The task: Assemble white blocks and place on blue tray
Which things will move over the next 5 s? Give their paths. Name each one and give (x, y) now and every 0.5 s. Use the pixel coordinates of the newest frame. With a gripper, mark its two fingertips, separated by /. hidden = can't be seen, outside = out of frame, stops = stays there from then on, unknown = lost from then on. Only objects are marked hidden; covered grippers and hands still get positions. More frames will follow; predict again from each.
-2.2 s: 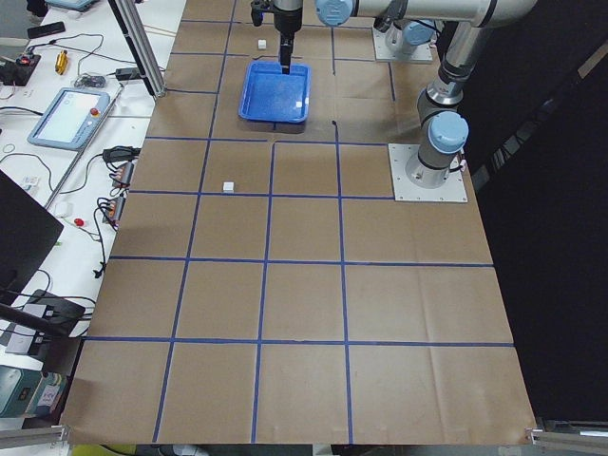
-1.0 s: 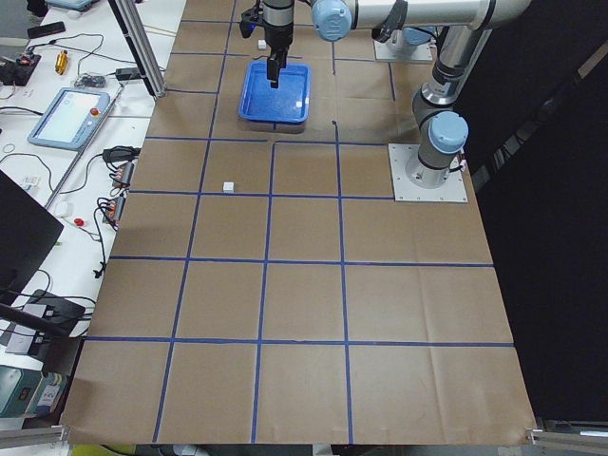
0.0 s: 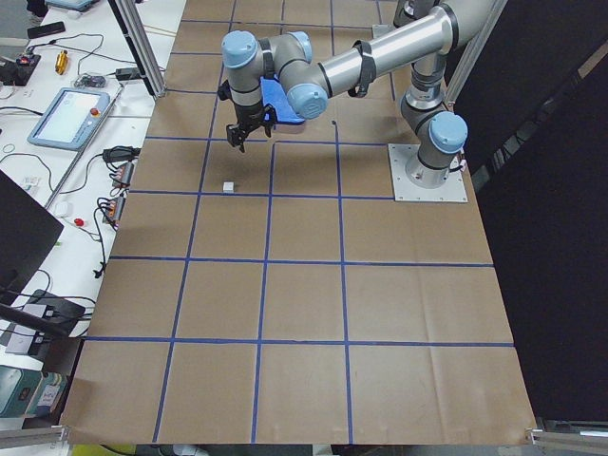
robot's left gripper: (244, 151)/(268, 137) (232, 166)/(260, 162) (217, 171)/(244, 169) (216, 180)/(241, 178) (219, 188)/(243, 187) (223, 190)/(241, 188) (226, 186)/(236, 186) (231, 155)/(241, 155) (252, 111)/(261, 112) (268, 96)/(276, 96) (275, 96)/(283, 96)
robot's right gripper: outside outside outside outside (268, 9)/(248, 10) (268, 27)/(248, 27) (268, 37)/(249, 37) (271, 41)/(252, 40) (276, 44)/(257, 44) stops

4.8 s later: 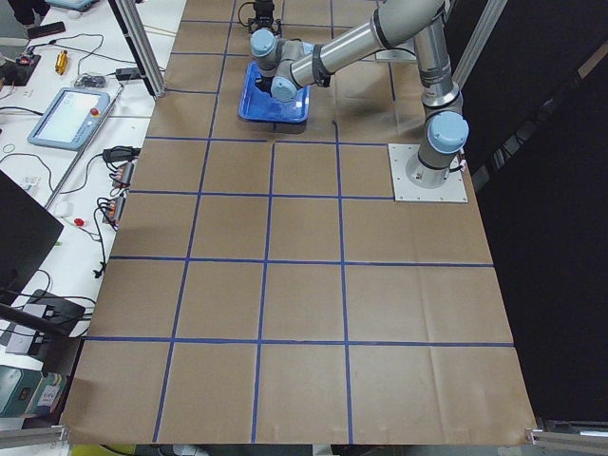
small white block: hidden hidden hidden hidden hidden (274, 57) (274, 64) (276, 79) (277, 84) stops
robot's left gripper: (274, 96)/(282, 96) (275, 97)/(283, 97) (271, 95)/(287, 95) (271, 84)/(292, 83) (280, 75)/(303, 70) (283, 67)/(306, 56) (285, 68)/(302, 54) (287, 71)/(297, 55) stops
robot's right gripper: (275, 45)/(258, 45) (271, 45)/(258, 45) (266, 44)/(259, 43) (260, 33)/(252, 32) (268, 26)/(260, 26) (277, 47)/(269, 46) (283, 70)/(275, 68) (282, 83)/(274, 81) (283, 88)/(275, 86) stops

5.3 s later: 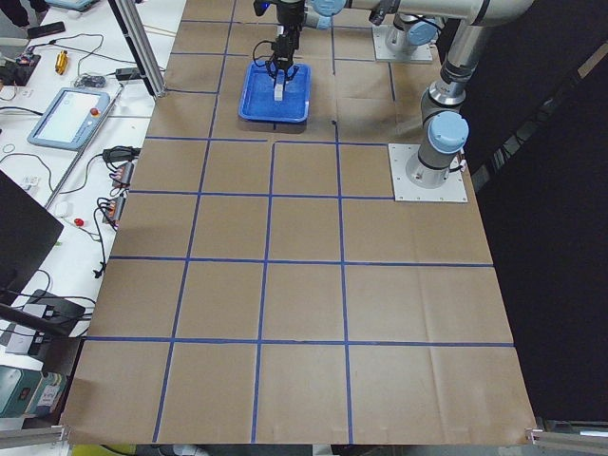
robot's right gripper: (284, 90)/(276, 89) (285, 92)/(278, 91) (286, 93)/(278, 92) (286, 94)/(278, 92) (290, 91)/(271, 87) (284, 85)/(263, 80) (286, 69)/(266, 65) (283, 48)/(268, 41) (286, 22)/(278, 13) outside outside

